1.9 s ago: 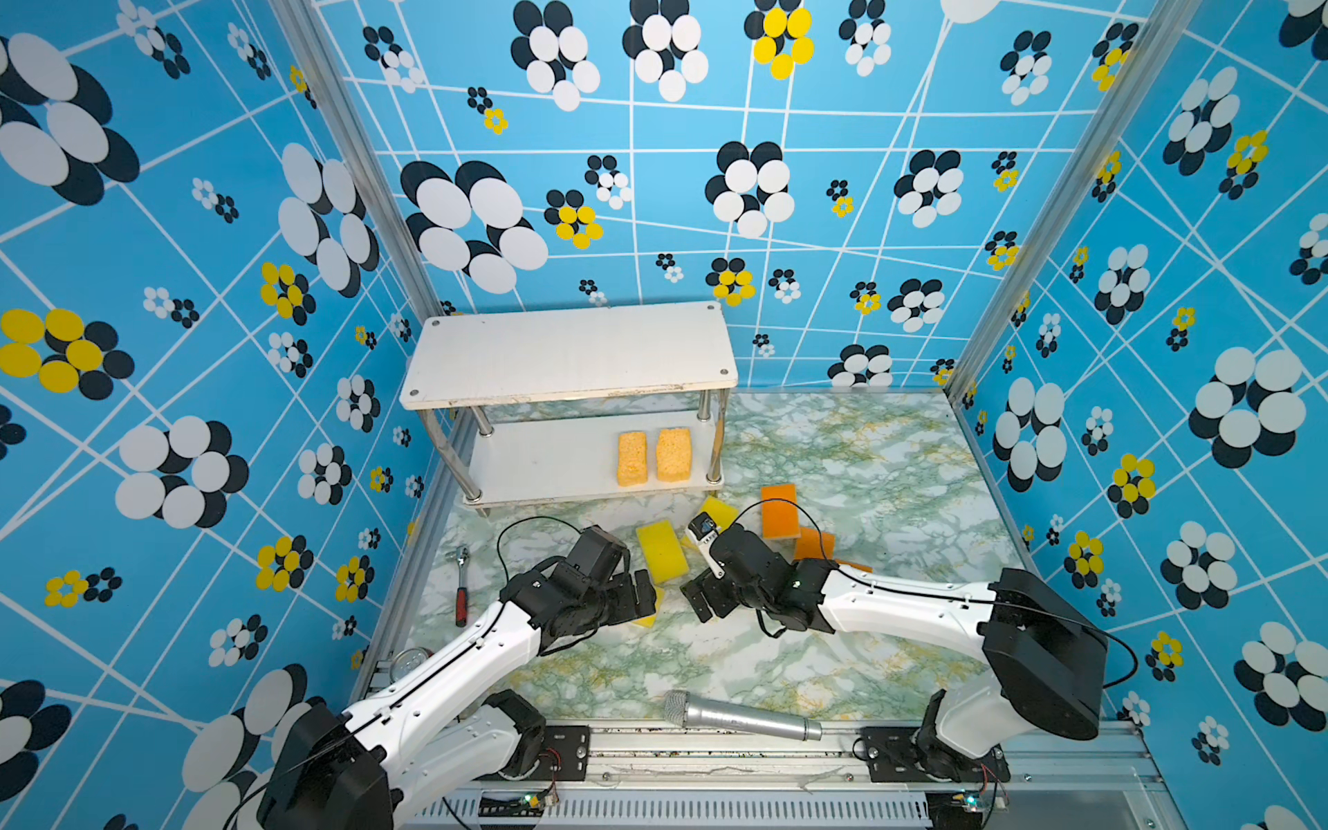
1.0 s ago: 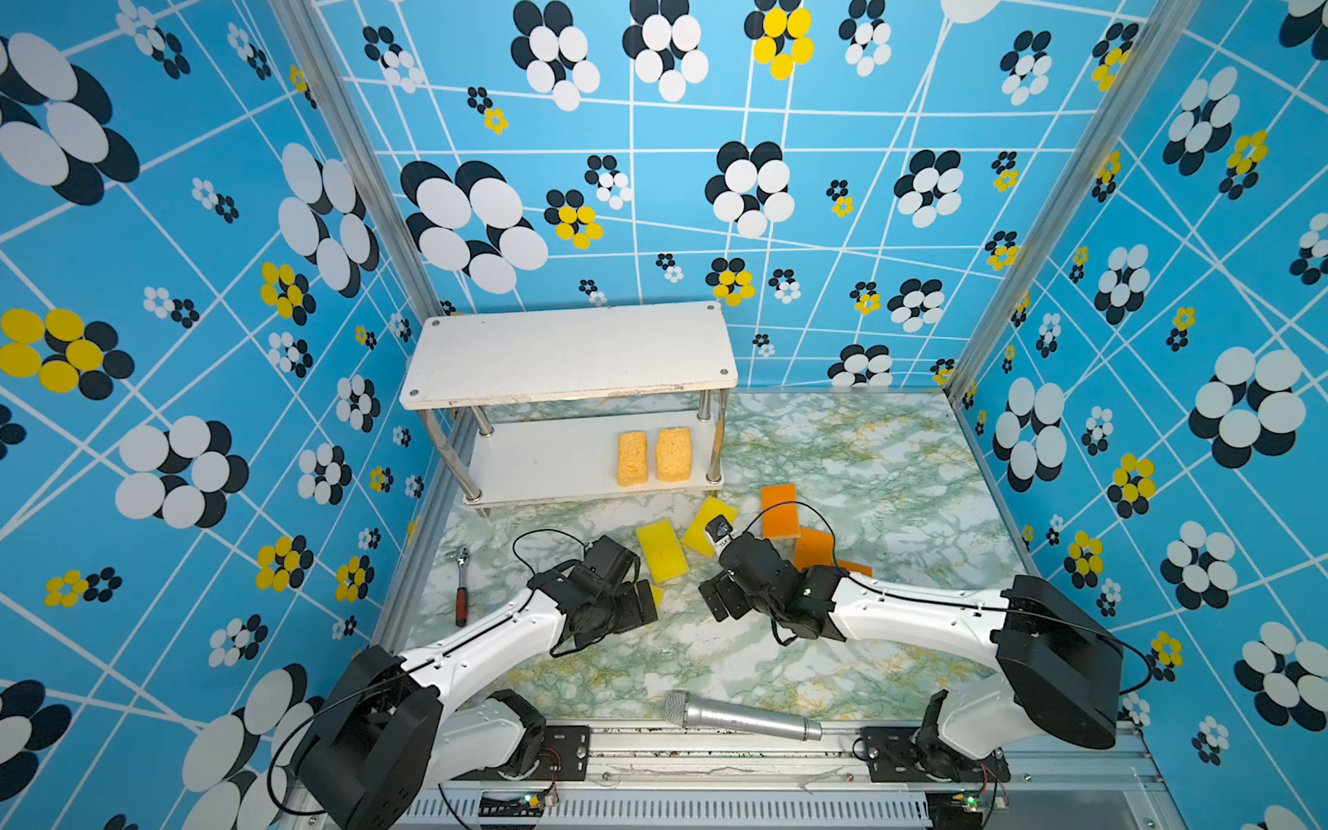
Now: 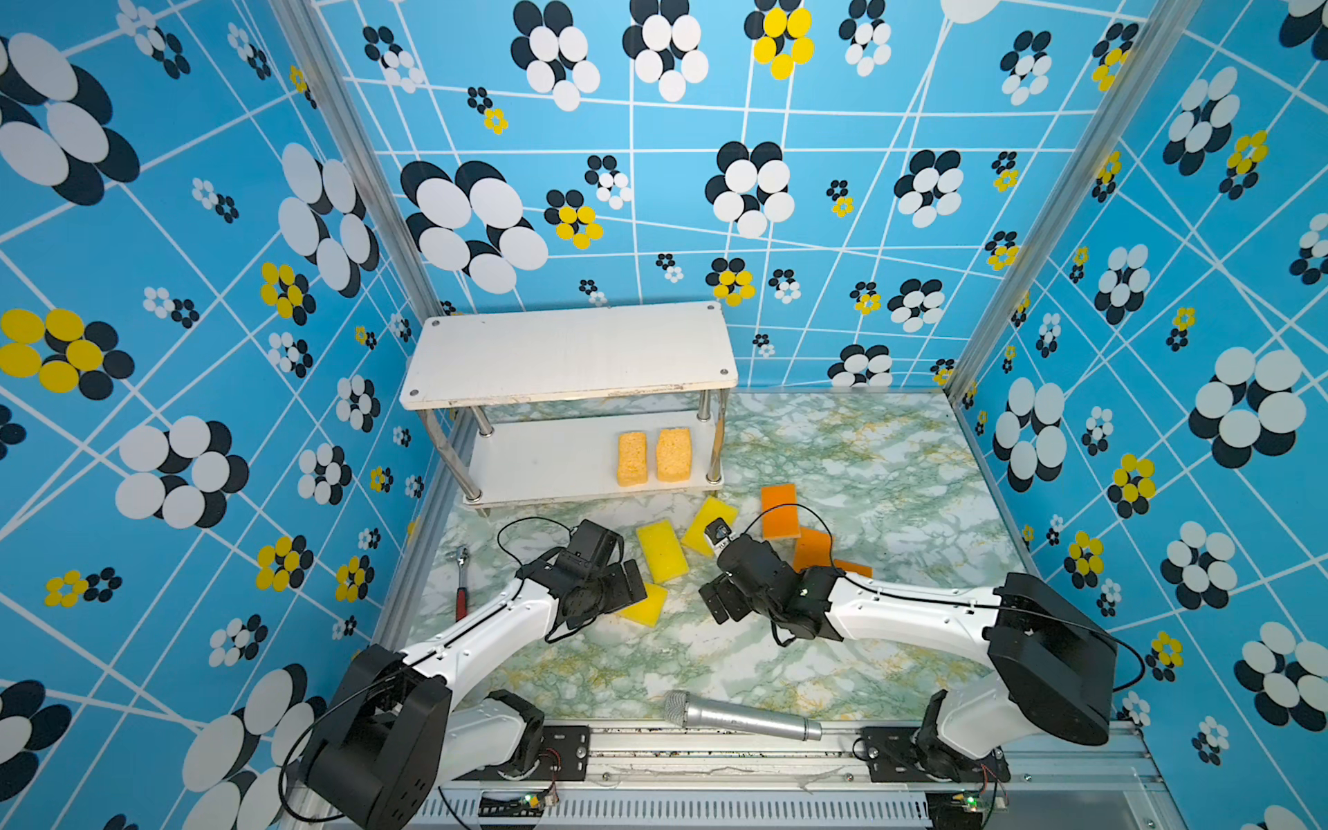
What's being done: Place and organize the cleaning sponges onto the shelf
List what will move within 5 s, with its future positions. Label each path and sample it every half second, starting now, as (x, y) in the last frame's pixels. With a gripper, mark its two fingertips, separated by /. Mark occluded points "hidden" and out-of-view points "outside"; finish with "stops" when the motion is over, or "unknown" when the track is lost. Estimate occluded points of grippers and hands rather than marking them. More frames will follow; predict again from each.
robot's left gripper: (594, 607)/(641, 586) (605, 586)/(651, 566) (608, 579)/(654, 560) (592, 589)/(640, 569) (580, 606)/(627, 584) (582, 614)/(630, 594) (595, 607)/(645, 598) (596, 613)/(648, 610) stops
robot's right gripper: (704, 588)/(746, 557) (689, 601)/(729, 568) (684, 597)/(723, 565) (678, 594)/(718, 562) (657, 610)/(693, 572) (659, 621)/(693, 581) (682, 591)/(721, 556) (690, 581)/(730, 548) stops

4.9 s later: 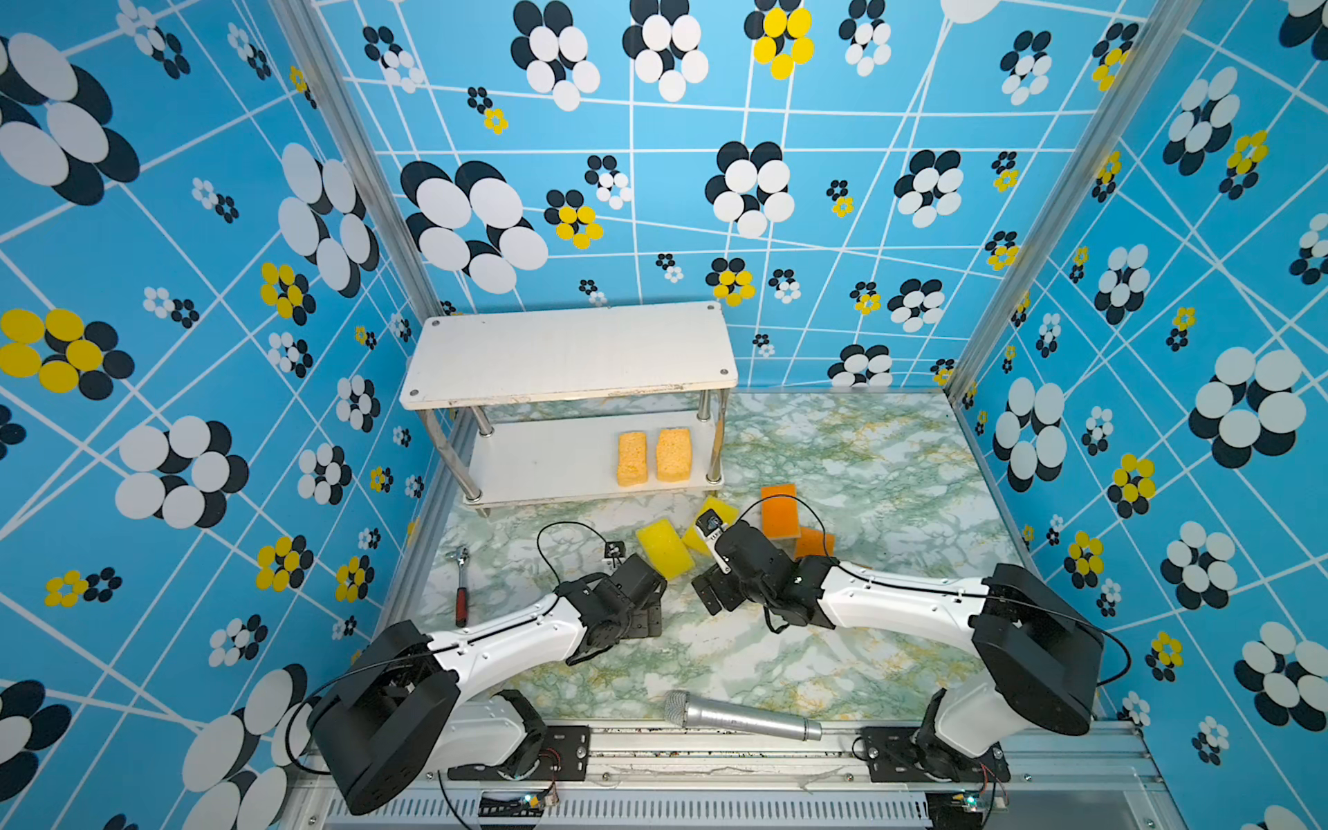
yellow sponge: hidden hidden hidden hidden (608, 554) (595, 536) (590, 508) (591, 490) (591, 470) stops
robot's left gripper: (600, 616)/(651, 613) (600, 615)/(650, 613) (601, 617)/(644, 615) (605, 616)/(640, 614) (598, 601)/(633, 598) (570, 568)/(607, 562) (564, 537)/(601, 534) (568, 515)/(602, 513) (568, 493)/(600, 490) (574, 481)/(605, 478) (578, 482)/(608, 480)

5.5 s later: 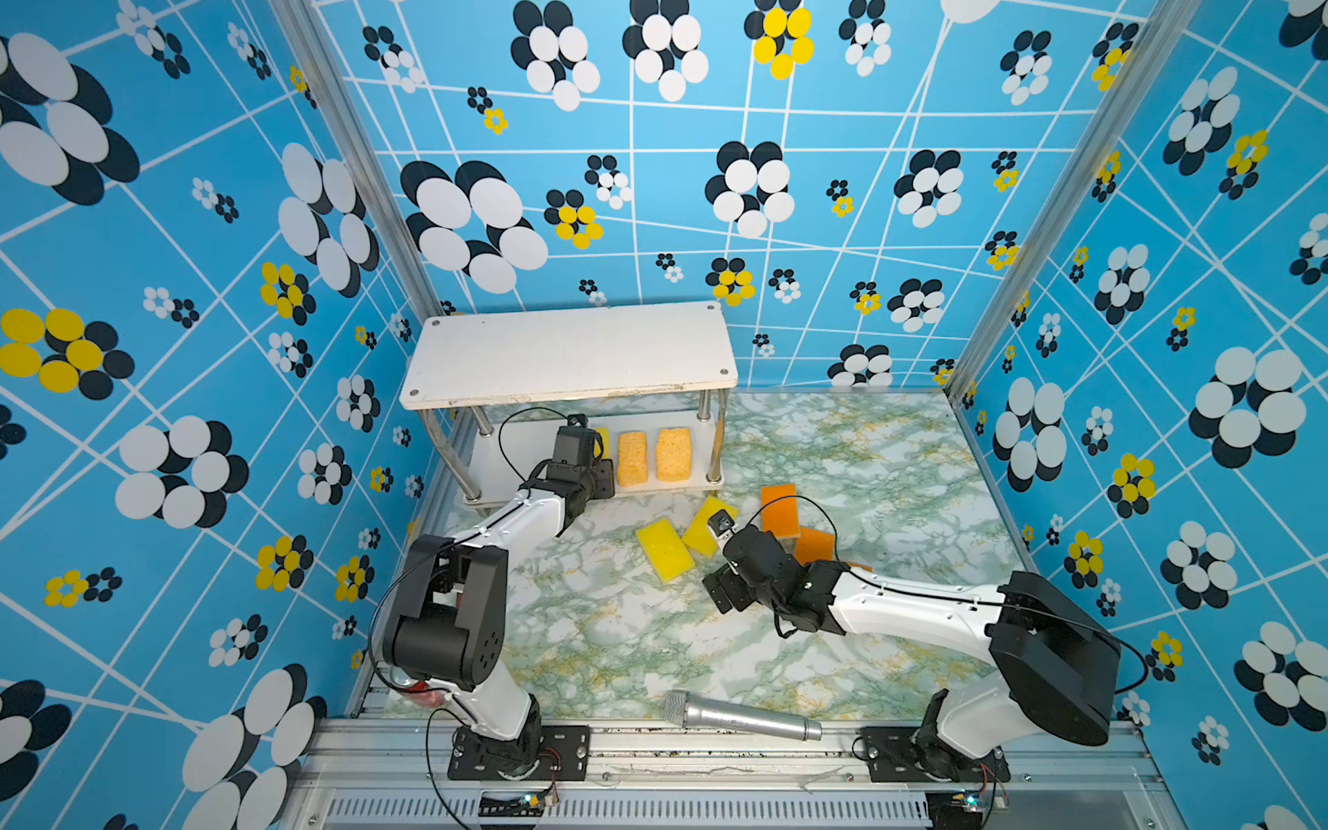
robot's left gripper: (578, 474)/(607, 472) (578, 472)/(608, 470) (580, 474)/(609, 472) (575, 476)/(612, 473) (566, 475)/(614, 471) (562, 474)/(610, 469) (557, 497)/(609, 489) (562, 530)/(612, 519) (563, 541)/(613, 527) (585, 550)/(635, 543) (610, 559)/(659, 563)
robot's right gripper: (707, 577)/(750, 546) (709, 576)/(751, 544) (709, 576)/(751, 544) (709, 576)/(751, 544) (709, 576)/(752, 545) (707, 573)/(749, 542) (696, 560)/(738, 530) (695, 558)/(737, 530) (680, 567)/(720, 536) (672, 579)/(711, 546) (703, 543)/(749, 517)

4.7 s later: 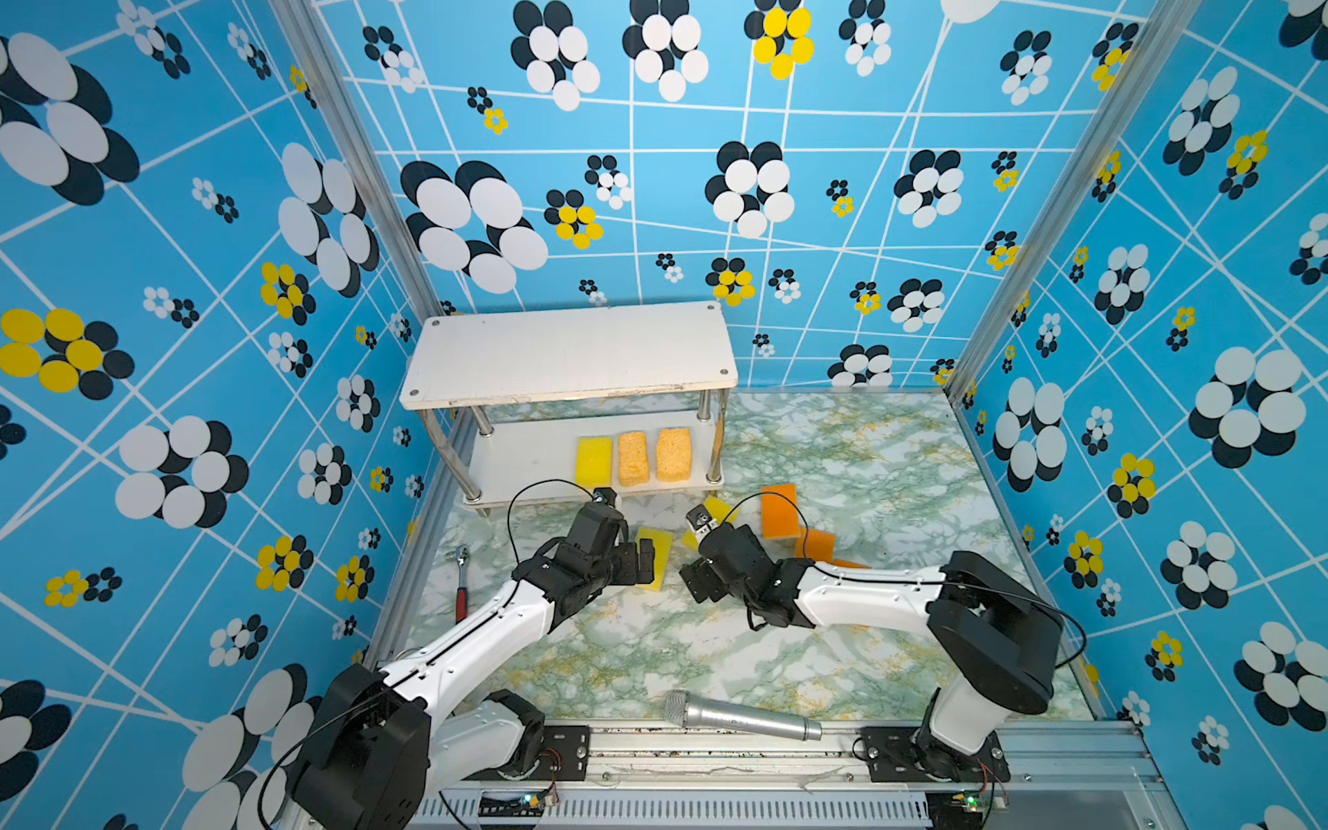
yellow sponge: (652, 560) (652, 560) (652, 560) (652, 560) (652, 560) (653, 558) (649, 555) (623, 529) (589, 498) (566, 480) (553, 471)
robot's left gripper: (603, 553)/(652, 553) (616, 565)/(665, 572) (624, 571)/(672, 581) (626, 576)/(673, 586) (622, 574)/(671, 585) (626, 573)/(660, 578) (622, 576)/(655, 581) (606, 558)/(640, 561) (565, 529)/(600, 526) (540, 505)/(575, 501) (530, 496)/(563, 491)
robot's right gripper: (685, 567)/(727, 537) (716, 542)/(763, 519) (716, 546)/(763, 523) stops

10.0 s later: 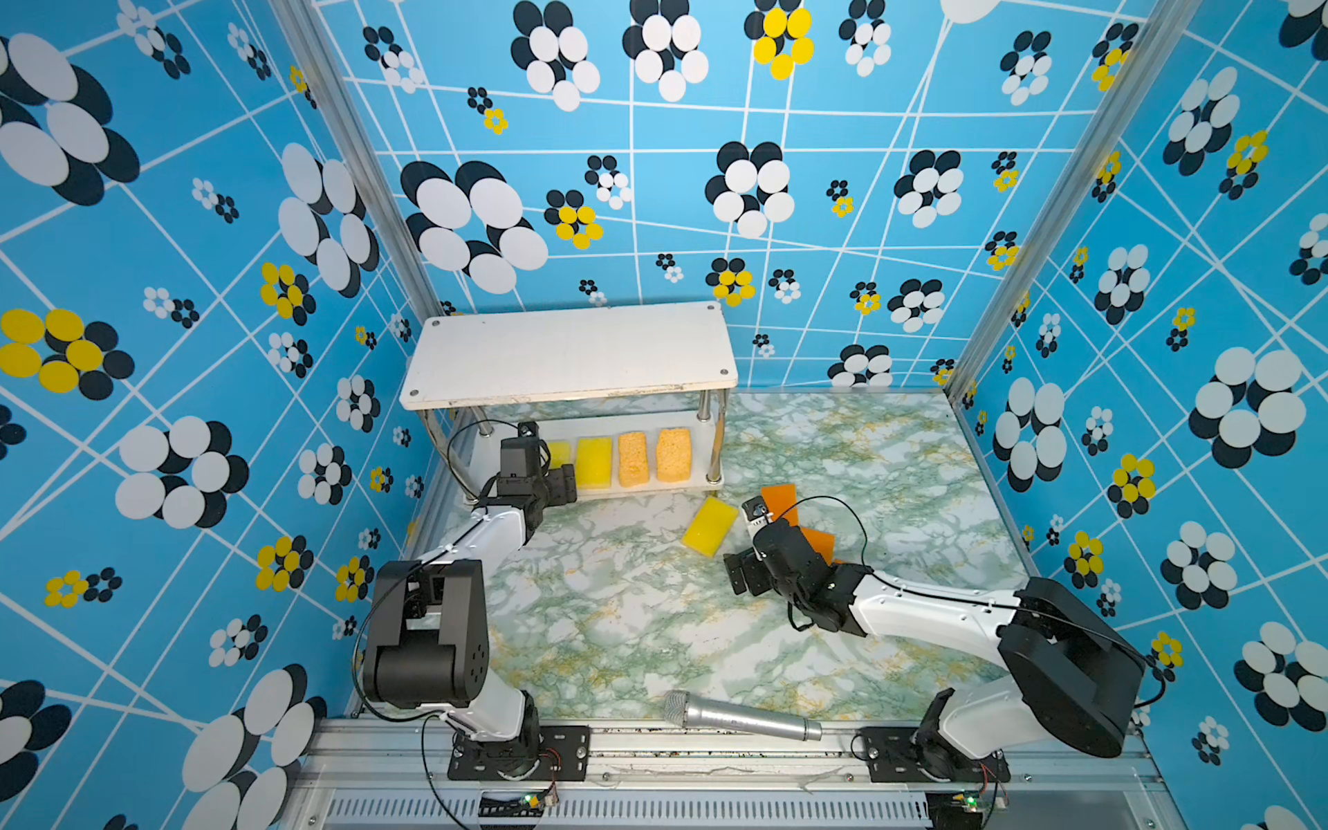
yellow sponge: (710, 525) (710, 525) (710, 526) (710, 527) (705, 531) (700, 536) (695, 551) (688, 563) stops
robot's left gripper: (524, 480)/(568, 475) (517, 481)/(567, 476) (530, 491)/(582, 489) (551, 505)/(603, 505) (562, 511)/(613, 511) (568, 514)/(619, 515) (581, 516)/(631, 521) (603, 524)/(653, 532) (626, 537)/(674, 550) (644, 547)/(692, 564) (645, 554)/(693, 572)
robot's right gripper: (726, 556)/(772, 535) (726, 556)/(773, 535) (726, 532)/(775, 514) (719, 520)/(767, 505) (720, 527)/(766, 512) (710, 536)/(756, 518) (704, 551)/(749, 530) (697, 567)/(740, 542) (713, 558)/(758, 534) (726, 555)/(772, 533) (726, 554)/(772, 534)

